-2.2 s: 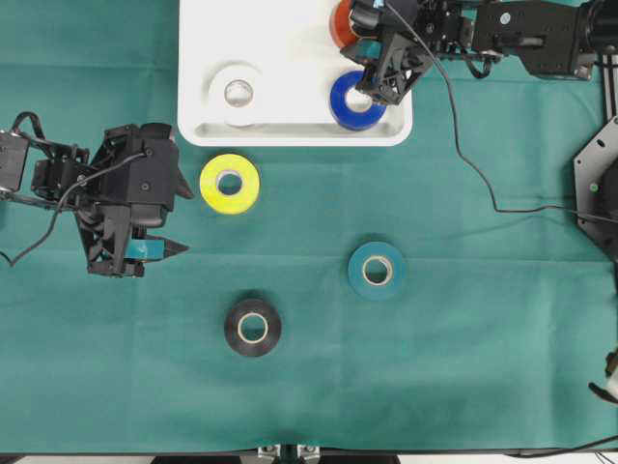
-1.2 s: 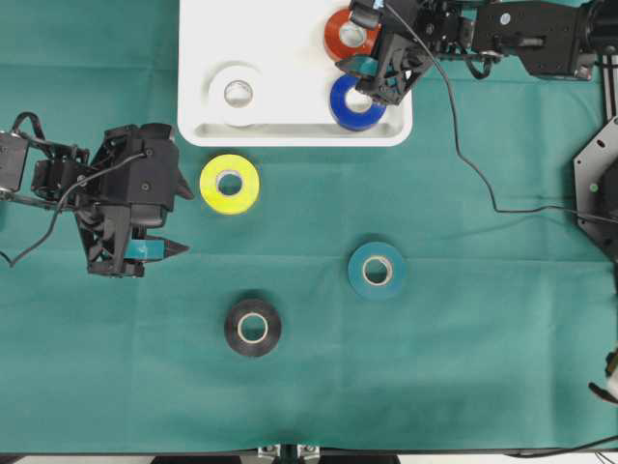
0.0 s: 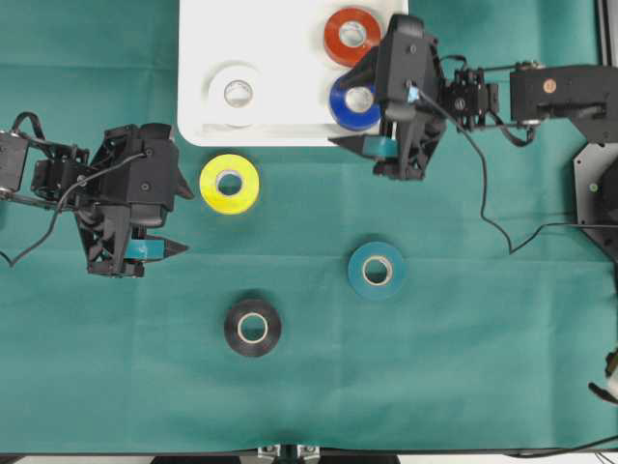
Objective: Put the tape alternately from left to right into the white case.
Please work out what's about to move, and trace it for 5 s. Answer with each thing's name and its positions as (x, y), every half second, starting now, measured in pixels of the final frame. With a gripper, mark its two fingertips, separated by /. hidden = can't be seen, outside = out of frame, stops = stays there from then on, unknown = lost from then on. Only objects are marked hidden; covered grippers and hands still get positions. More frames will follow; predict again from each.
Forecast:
robot's left gripper: (192, 190)/(184, 256) (192, 191)/(183, 257) (192, 191)/(183, 257) (192, 192)/(184, 258) (207, 187)/(201, 250) (227, 180)/(219, 242) (237, 174)/(227, 234) (237, 177)/(228, 235) (233, 198)/(231, 213) (227, 203)/(227, 207) (238, 208)/(237, 213)
robot's right gripper: (330, 142)/(342, 85) (336, 195)/(339, 135) (350, 215)/(348, 155) stops

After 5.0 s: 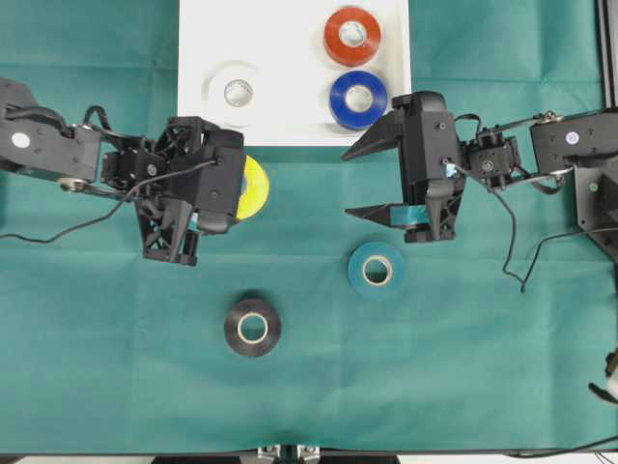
yellow tape roll: (238, 187) (234, 176) (228, 131) (228, 70) (233, 30) stops
robot's left gripper: (238, 208)/(238, 213) (234, 205)/(233, 210) (234, 155)/(233, 160) (234, 91)/(234, 95) (245, 49)/(245, 54) (243, 38)/(243, 43) (243, 23)/(245, 60) (243, 18)/(246, 70) (247, 47)/(245, 101) (238, 106)/(234, 160) (225, 147)/(220, 201)

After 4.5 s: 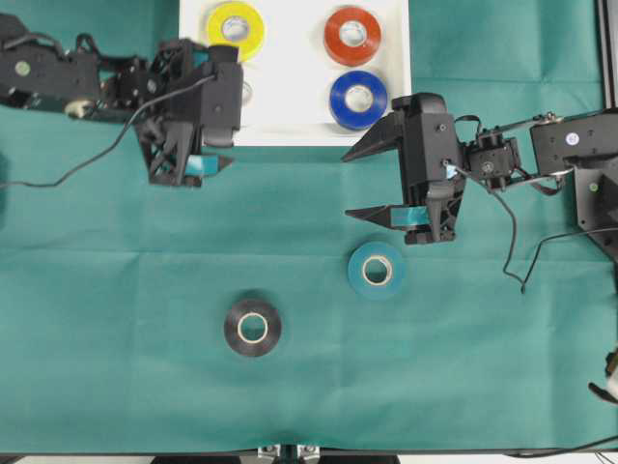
teal tape roll: (377, 271) (377, 271) (377, 271) (377, 271) (377, 271) (377, 271) (377, 271) (377, 271) (372, 270) (368, 269) (363, 269)
robot's left gripper: (238, 105)/(234, 160) (225, 147)/(220, 200) (224, 173)/(215, 227) (222, 175)/(215, 229) stops
robot's right gripper: (350, 217)/(348, 157) (349, 217)/(348, 157) (350, 221)/(348, 161) (350, 222)/(348, 162) (358, 239)/(355, 179) (375, 264)/(376, 207) (376, 270)/(378, 213) (376, 275)/(382, 223) (368, 277)/(375, 227) (363, 260)/(365, 243) (360, 258)/(361, 239)

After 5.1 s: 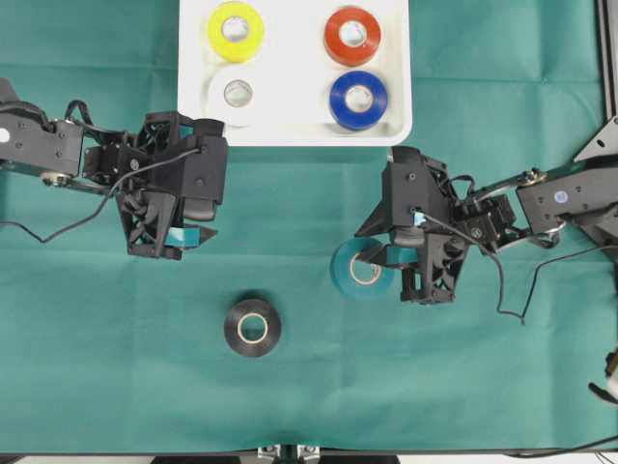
teal tape roll: (362, 269) (340, 231) (318, 193) (305, 119) (298, 58) (298, 31) stops
robot's right gripper: (360, 258)/(361, 239) (350, 238)/(352, 219) (314, 174)/(317, 154) (306, 108)/(311, 89) (297, 39)/(305, 23) (300, 19)/(309, 4) (300, 20)/(309, 3) (295, 30)/outside (299, 65)/(318, 21) (307, 138)/(316, 89) (320, 210)/(319, 159)

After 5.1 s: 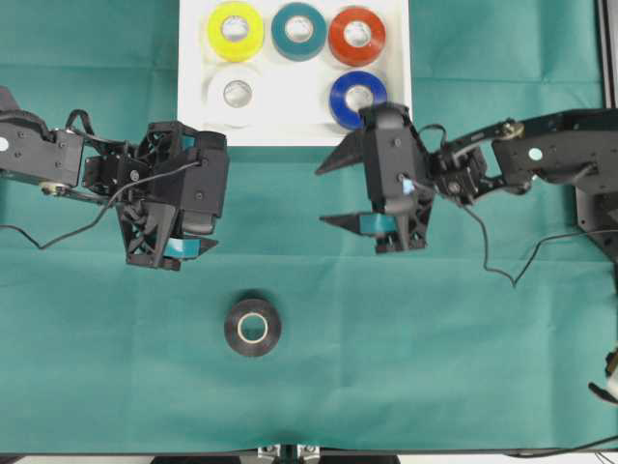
black tape roll: (253, 328) (253, 328) (253, 328) (253, 328) (253, 328) (253, 328) (250, 327) (241, 325) (233, 323) (238, 278) (259, 180)
robot's left gripper: (224, 190)/(215, 243) (224, 196)/(216, 250) (225, 234)/(220, 289) (242, 278)/(247, 331) (243, 280)/(252, 331) (241, 281)/(251, 329) (249, 306)/(250, 310) (247, 305)/(247, 309) (230, 299)/(230, 303) (234, 262)/(234, 266) (261, 152)/(262, 156)
robot's right gripper: (323, 220)/(321, 169) (337, 239)/(333, 188) (337, 239)/(333, 188) (338, 239)/(334, 189) (339, 239)/(334, 189) stops

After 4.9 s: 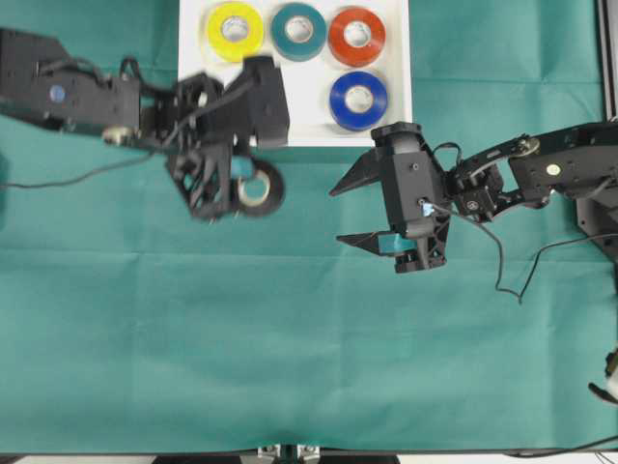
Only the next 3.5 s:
black tape roll: (254, 188) (276, 154) (297, 120) (304, 106) (296, 83) stops
robot's left gripper: (253, 171)/(254, 175) (288, 108)/(288, 112) (309, 86)/(310, 90) (305, 81)/(308, 97) (288, 64)/(301, 123) (269, 117)/(272, 180) (259, 181)/(251, 246) (250, 198)/(241, 262)

